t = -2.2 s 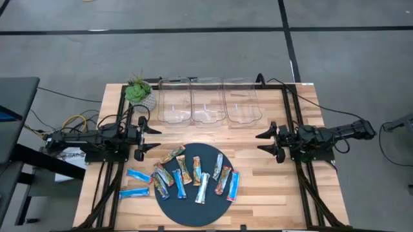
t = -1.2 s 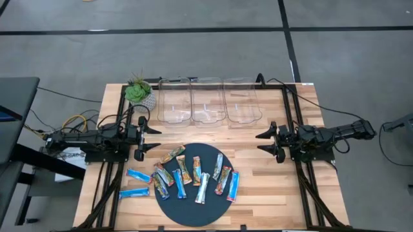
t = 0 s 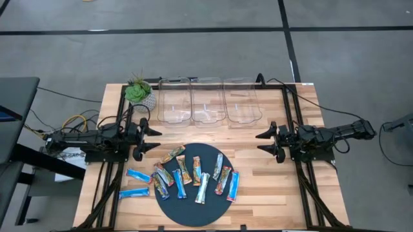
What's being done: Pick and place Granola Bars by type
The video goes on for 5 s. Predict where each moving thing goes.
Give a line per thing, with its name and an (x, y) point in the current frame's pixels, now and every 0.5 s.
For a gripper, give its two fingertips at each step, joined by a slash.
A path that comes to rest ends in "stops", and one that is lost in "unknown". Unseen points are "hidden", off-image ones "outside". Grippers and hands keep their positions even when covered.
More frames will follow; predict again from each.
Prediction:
orange-brown granola bar: (172, 154) (172, 154) (172, 154) (172, 154) (172, 154) (173, 154) (173, 154) (176, 154) (186, 148) (191, 129) (190, 118)
robot's left gripper: (163, 135)/(161, 144) (163, 135)/(162, 142) (171, 140)/(171, 150) (174, 154)/(175, 164) (168, 150)/(171, 158) (168, 151)/(171, 159) (168, 152)/(171, 158) (173, 155)/(173, 157) (186, 151)/(187, 153) (193, 129)/(194, 131) (190, 119)/(191, 121)

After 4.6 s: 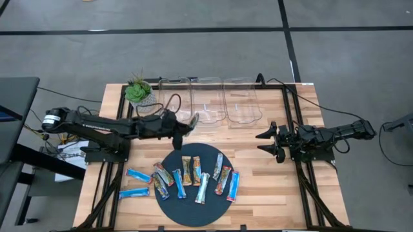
orange-brown granola bar: (192, 125) (190, 117) (185, 113) (179, 110) (174, 106) (173, 110) (175, 116) stops
robot's left gripper: (192, 126)/(193, 128) (190, 118)/(191, 120) (180, 97)/(182, 98) (175, 95)/(176, 96) (172, 108)/(174, 110) (171, 113)/(173, 115) (171, 112)/(173, 116) (174, 106)/(177, 111) (185, 100)/(188, 105) (194, 114)/(194, 121) (188, 142)/(186, 149)

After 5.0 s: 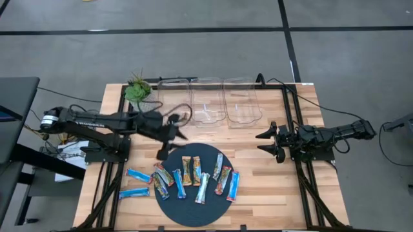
red-green granola bar: (164, 174) (164, 174) (164, 174) (164, 174) (163, 176) (166, 175) (175, 170) (196, 154) (201, 140) (201, 128) (196, 102)
robot's left gripper: (188, 142)/(186, 149) (168, 164)/(164, 170) (165, 167)/(161, 173) (166, 169)/(162, 175) (165, 173)/(162, 177) (164, 176)/(164, 176) (175, 171)/(175, 172) (201, 149)/(201, 150) (207, 140)/(207, 141) (207, 125)/(207, 125) (199, 92)/(199, 92)

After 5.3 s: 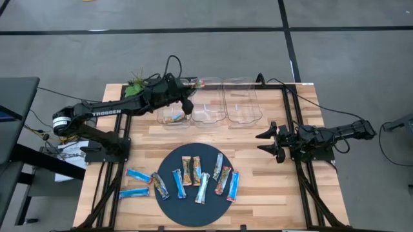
red-green granola bar: (193, 86) (201, 92) (209, 101) (206, 110) (207, 112) (211, 119) stops
robot's left gripper: (196, 87)/(196, 87) (204, 93)/(204, 94) (210, 101)/(210, 101) (205, 110)/(206, 111) (206, 111)/(206, 112) (206, 109)/(207, 113) (209, 103)/(210, 107) (208, 95)/(209, 99) (208, 100)/(209, 104) (200, 133)/(199, 137) (183, 160)/(180, 163)

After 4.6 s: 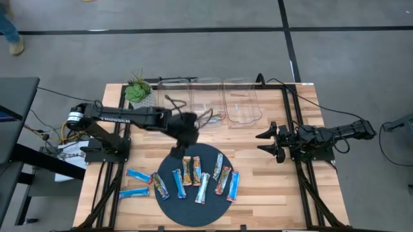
orange-brown granola bar: (187, 171) (187, 171) (187, 171) (187, 171) (187, 171) (188, 171) (188, 171) (191, 170) (211, 165) (218, 150) (220, 132)
robot's left gripper: (197, 141)/(195, 145) (182, 162)/(178, 165) (183, 165)/(178, 168) (185, 167)/(178, 171) (188, 166)/(181, 169) (193, 167)/(187, 169) (189, 169)/(186, 170) (192, 167)/(190, 168) (211, 160)/(210, 162) (228, 144)/(228, 146) (221, 129)/(221, 132)

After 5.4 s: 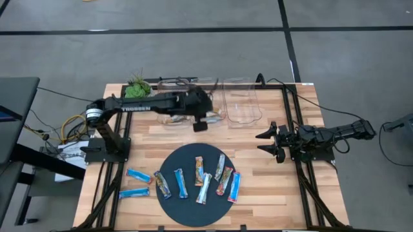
orange-brown granola bar: (207, 110) (187, 98) (180, 98) (178, 101) (177, 106) (176, 111) (176, 113) (176, 114) (176, 114) hidden (176, 114)
robot's left gripper: (207, 108)/(208, 110) (181, 100)/(182, 102) (175, 101)/(175, 103) (173, 104)/(173, 105) (174, 112)/(174, 113) (173, 112)/(175, 116) (175, 108)/(177, 113) (183, 102)/(185, 107) (197, 121)/(196, 128) (200, 144)/(195, 151) (193, 150)/(188, 156)

